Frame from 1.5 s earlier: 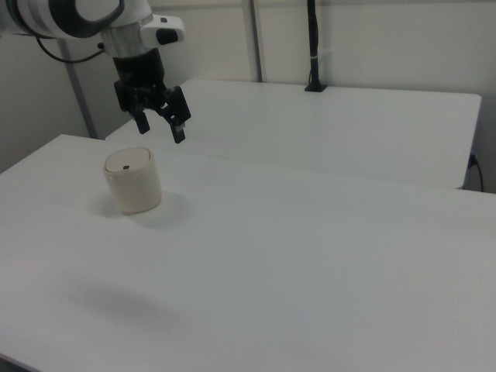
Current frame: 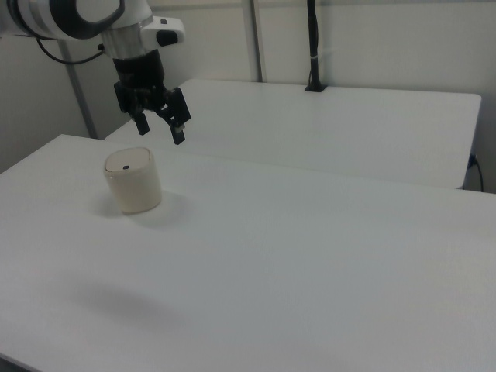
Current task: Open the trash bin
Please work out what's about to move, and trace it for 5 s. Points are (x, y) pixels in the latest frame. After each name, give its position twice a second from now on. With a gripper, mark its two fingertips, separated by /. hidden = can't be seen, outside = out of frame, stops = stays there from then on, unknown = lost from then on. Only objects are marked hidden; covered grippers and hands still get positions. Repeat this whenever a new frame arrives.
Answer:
cream trash bin lid: (128, 160) (128, 160) (128, 160) (128, 160) (128, 160) (128, 160) (128, 160) (128, 160) (126, 152) (124, 141) (123, 135)
gripper: (180, 141)/(148, 133) (180, 143)/(147, 134) (166, 146)/(140, 134) (139, 155)/(120, 144) (135, 137)/(131, 131) (130, 146)/(130, 145) (127, 150)/(126, 150) (125, 159)/(125, 159) (126, 164)/(126, 164) (123, 142)/(123, 142) (125, 129)/(125, 129)

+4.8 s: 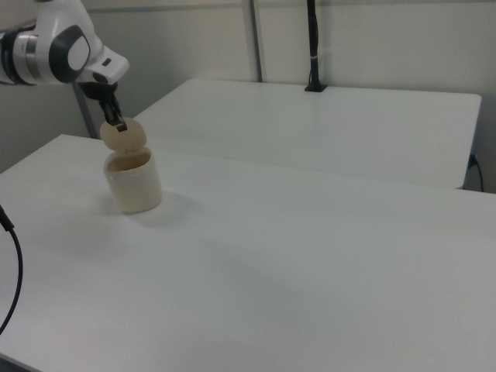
gripper: (124, 130)/(124, 130) (127, 129)/(127, 129) (136, 134)/(136, 133) (168, 132)/(168, 132) (162, 135)/(162, 134) (151, 138)/(150, 137) (154, 139)/(154, 139) (160, 141)/(158, 140) (180, 142)/(152, 136) (183, 139)/(148, 134) (183, 139)/(148, 134)

